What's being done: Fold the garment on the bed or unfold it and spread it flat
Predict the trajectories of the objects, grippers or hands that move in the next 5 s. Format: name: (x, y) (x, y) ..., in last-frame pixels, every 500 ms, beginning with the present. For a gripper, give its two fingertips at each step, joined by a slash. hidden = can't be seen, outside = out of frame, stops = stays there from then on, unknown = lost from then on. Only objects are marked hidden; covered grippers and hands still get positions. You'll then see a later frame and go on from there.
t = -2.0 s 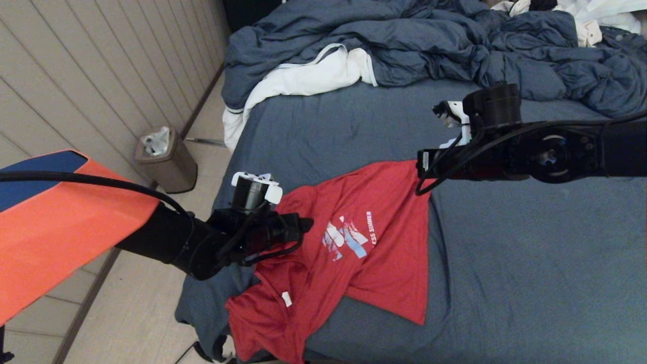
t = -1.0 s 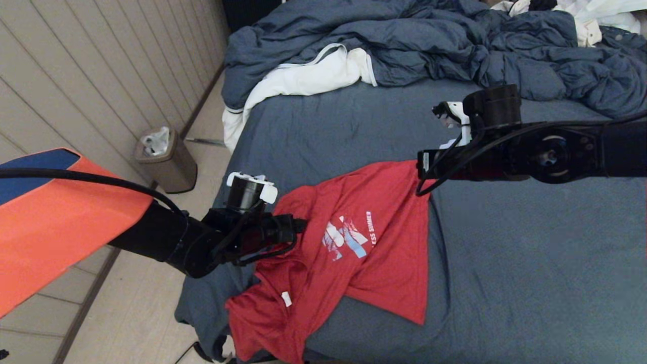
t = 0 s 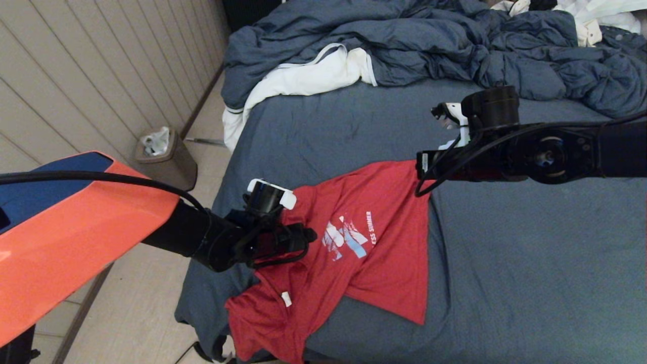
robot's left gripper: (277, 246)/(318, 238) (278, 238)/(317, 227) (264, 226)/(301, 212) (266, 218)/(302, 204) (271, 219)/(307, 206) (268, 203)/(281, 197) (259, 182)/(260, 181) (263, 202)/(278, 196) (266, 215)/(294, 205) (270, 216)/(292, 208) (280, 209)/(282, 208)

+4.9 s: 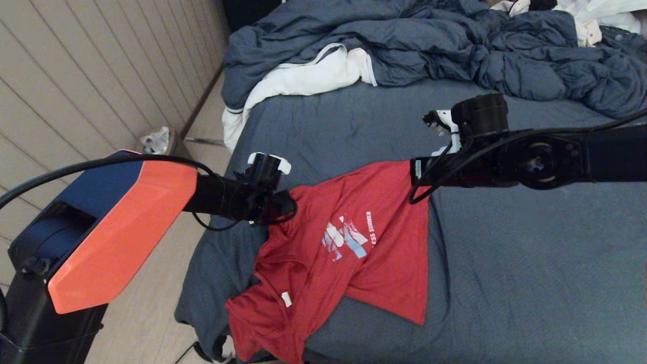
red printed T-shirt: (338, 253) (335, 251) (327, 244) stops
robot's left gripper: (281, 211)/(282, 210) (277, 195)/(279, 195) (253, 157)/(254, 156) (240, 143)/(242, 143) (235, 146)/(237, 146) (224, 150)/(239, 150) (217, 155)/(246, 152) (217, 202)/(243, 194) (218, 235)/(219, 234) (228, 246)/(229, 245) (229, 250)/(230, 249)
robot's right gripper: (412, 175)/(413, 175) (411, 177)/(412, 177) (411, 177)/(412, 177) (410, 175)/(411, 175) (408, 178)/(409, 177) (408, 178)/(409, 177) (406, 175)/(407, 175) (413, 185)/(414, 185) (427, 232)/(428, 232) (417, 292)/(427, 290) (402, 330)/(431, 316)

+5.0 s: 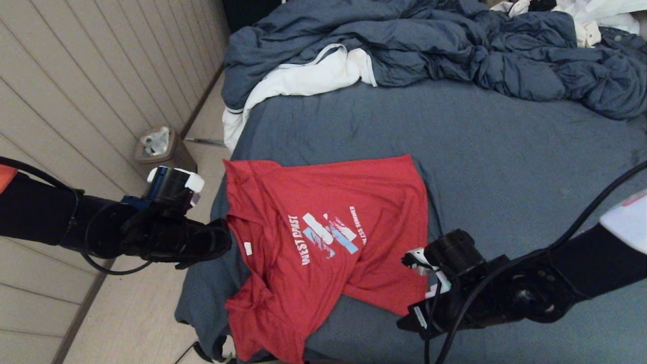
red printed T-shirt: (321, 243) (321, 243) (321, 243) (322, 242) (328, 244) (339, 250) (345, 255) stops
robot's left gripper: (229, 250)/(230, 249) (229, 250)/(230, 250) (233, 246)/(233, 245) (234, 250)/(235, 249) (233, 251)/(234, 250) (233, 251)/(234, 250) (233, 251)/(234, 250) (231, 244)/(232, 244) (229, 233)/(230, 232) (249, 210)/(250, 210) (259, 213)/(260, 213)
robot's right gripper: (402, 330)/(431, 316) (397, 326)/(432, 310) (399, 317)/(423, 309) (413, 309)/(414, 309) (450, 313)/(452, 312) (499, 332)/(501, 332) (515, 338)/(517, 337) (497, 323)/(525, 317) (477, 253)/(499, 250) (422, 190)/(423, 190) (395, 192)/(396, 192)

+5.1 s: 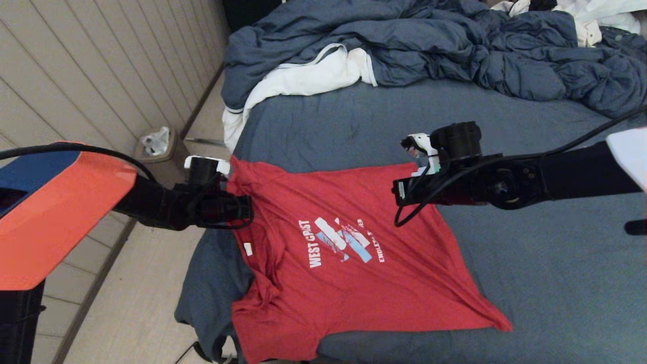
robot's left gripper: (250, 210)/(251, 210) (226, 196)/(226, 196) (211, 175)/(211, 175) (204, 163)/(204, 163) (194, 155)/(194, 155) (88, 206)/(89, 205) outside outside outside outside outside
robot's right gripper: (394, 193)/(395, 193) (393, 193)/(394, 193) (390, 197)/(391, 196) (392, 192)/(393, 192) (421, 180)/(422, 179) (561, 245)/(563, 244) outside outside outside outside outside

